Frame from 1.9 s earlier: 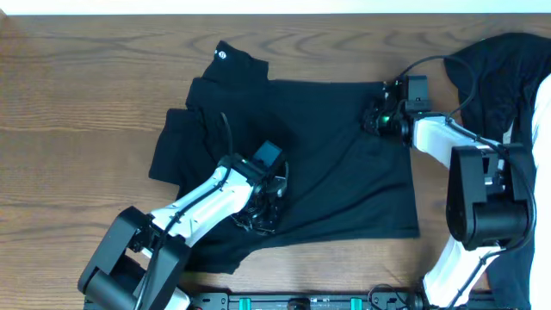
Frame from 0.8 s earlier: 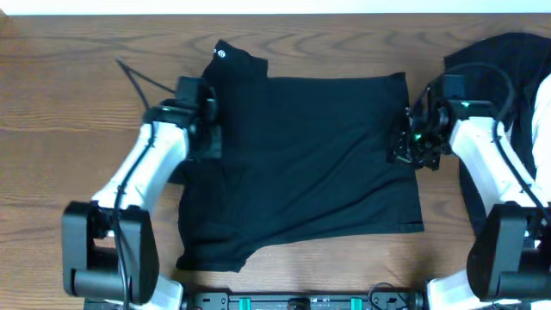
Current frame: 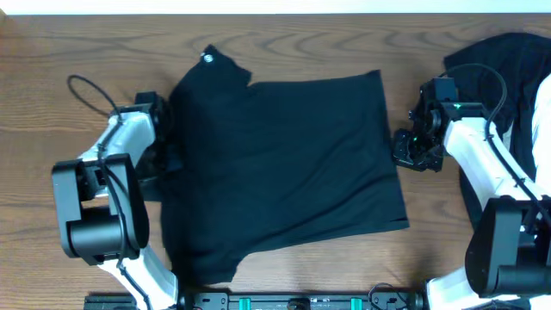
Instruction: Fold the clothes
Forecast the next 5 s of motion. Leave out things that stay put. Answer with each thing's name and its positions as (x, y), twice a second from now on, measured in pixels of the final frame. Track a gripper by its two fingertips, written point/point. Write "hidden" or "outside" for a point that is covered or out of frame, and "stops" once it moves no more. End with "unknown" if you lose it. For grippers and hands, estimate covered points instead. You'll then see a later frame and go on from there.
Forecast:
robot's left gripper: (157, 183)/(158, 182) (150, 184)/(151, 184) (150, 184)/(151, 184) (150, 185)/(151, 184) (150, 184)/(151, 184) (150, 184)/(151, 184) (150, 184)/(151, 184) (148, 184)/(152, 183) (173, 135)/(174, 135) (216, 144)/(217, 144) (226, 118)/(227, 118)
robot's right gripper: (396, 161)/(400, 162) (369, 154)/(372, 155) (391, 162)/(391, 162) (395, 157)/(404, 161) (387, 131)/(397, 135) (367, 131)/(376, 133) (392, 131)/(392, 131) (401, 122)/(409, 125) (358, 124)/(360, 125) (329, 141)/(330, 141) (332, 123)/(332, 123)

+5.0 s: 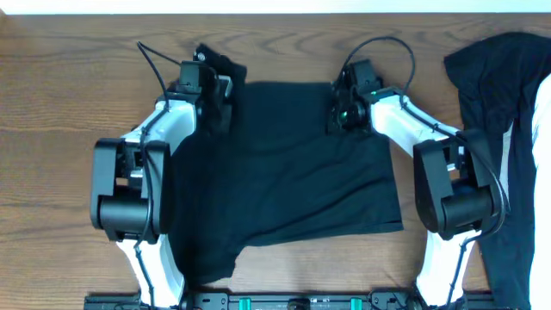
black T-shirt: (262, 164) (278, 148) (282, 146) stops
robot's left gripper: (226, 118)/(227, 118) (229, 95)/(232, 95) (204, 85)/(222, 85) (179, 159)/(192, 156) (180, 220)/(201, 211) (192, 239)/(199, 235) (200, 224)/(201, 223) (195, 213)/(197, 212) (193, 214)/(197, 213) (192, 228)/(200, 224) (187, 233)/(209, 222)
robot's right gripper: (332, 123)/(332, 123) (361, 109)/(367, 110) (392, 96)/(407, 100) (397, 131)/(416, 137) (396, 142)/(416, 147) (398, 142)/(421, 146) (414, 153)/(443, 162) (387, 199)/(410, 210) (387, 205)/(396, 210) (393, 203)/(393, 203) (396, 192)/(396, 192)

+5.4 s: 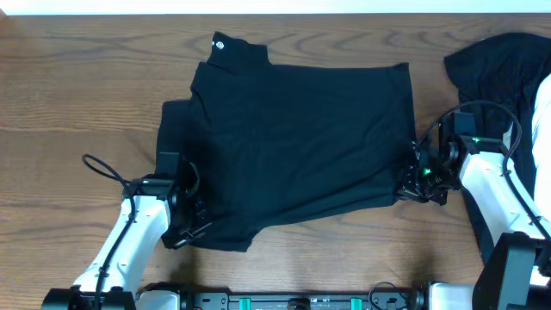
black T-shirt: (282, 143) (283, 142) (289, 136) stops
robot's left gripper: (200, 234)/(201, 233) (195, 216)/(196, 215) (192, 185)/(193, 185) (202, 151)/(203, 150) (197, 131)/(216, 127) (185, 163)/(207, 157) (197, 171)/(198, 171) (208, 171)/(209, 171) (224, 165)/(242, 169) (230, 165)/(247, 170) (239, 161)/(240, 161)
robot's right gripper: (396, 192)/(396, 192) (403, 198)/(403, 198) (409, 173)/(409, 173) (400, 144)/(400, 144) (392, 131)/(399, 134) (398, 152)/(407, 158) (367, 155)/(367, 155) (353, 130)/(353, 130) (362, 121)/(363, 121) (376, 123)/(378, 123) (378, 129)/(380, 129)

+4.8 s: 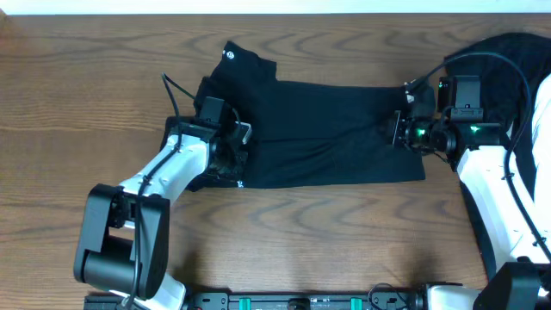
robot's left gripper: (239, 171)/(240, 171) (243, 135)/(244, 135) (220, 123)/(241, 125) (228, 140)/(229, 140) (234, 126)/(235, 126) (231, 117)/(233, 117) (232, 129)/(233, 130) (229, 109)/(231, 110) (200, 145)/(216, 146) (175, 182)/(192, 176) (177, 189)/(193, 183)
robot's right gripper: (378, 128)/(379, 129) (378, 130)/(380, 131) (378, 139)/(380, 140) (378, 140)/(381, 141) (381, 140)/(384, 141) (381, 143)/(384, 144) (381, 144)/(385, 145) (381, 146)/(385, 147) (385, 156)/(399, 160) (401, 167)/(421, 174) (411, 166)/(431, 174)

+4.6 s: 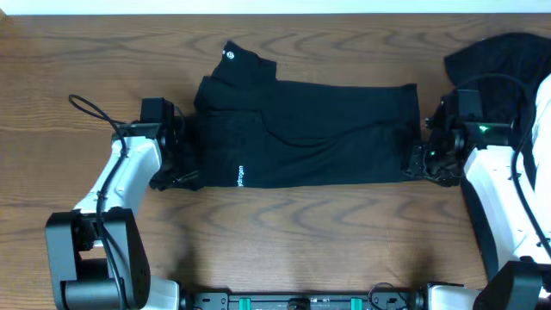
black T-shirt: (289, 134) (285, 136) (280, 137) (279, 137) (279, 137) (277, 144) (276, 152) (275, 157) stops
robot's left gripper: (175, 180)/(191, 173) (181, 186)/(190, 183) (174, 186)/(175, 186) (172, 188)/(173, 187) (171, 188)/(172, 188) (163, 197)/(163, 196) (144, 200)/(161, 190) stops
robot's right gripper: (403, 167)/(423, 173) (415, 166)/(435, 174) (413, 164)/(432, 173) (386, 177)/(407, 187) (391, 179)/(398, 183) (409, 209)/(410, 210) (417, 192)/(426, 197) (373, 166)/(385, 168) (386, 170)/(387, 170) (396, 166)/(396, 166) (386, 161)/(398, 164)

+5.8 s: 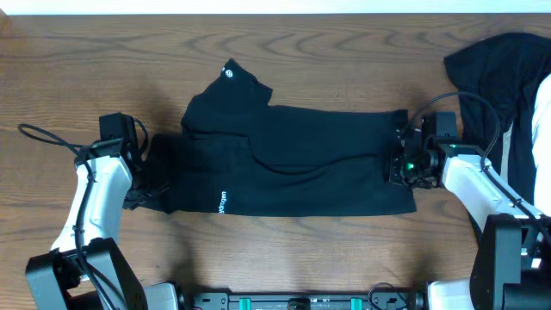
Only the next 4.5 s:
robot's left gripper: (143, 197)/(160, 187) (143, 197)/(160, 187) (161, 178)/(179, 170) (200, 77)/(223, 79) (209, 68)/(232, 71) (223, 78)/(226, 78) (219, 79)/(220, 79) (216, 76)/(217, 76) (206, 83)/(207, 83) (187, 90)/(188, 91)
robot's right gripper: (385, 173)/(385, 173) (396, 133)/(402, 134) (393, 138)/(408, 142) (397, 120)/(415, 127) (393, 122)/(414, 130) (397, 115)/(415, 122) (398, 108)/(413, 116) (396, 109)/(410, 115) (395, 117)/(395, 117) (404, 109)/(404, 109)

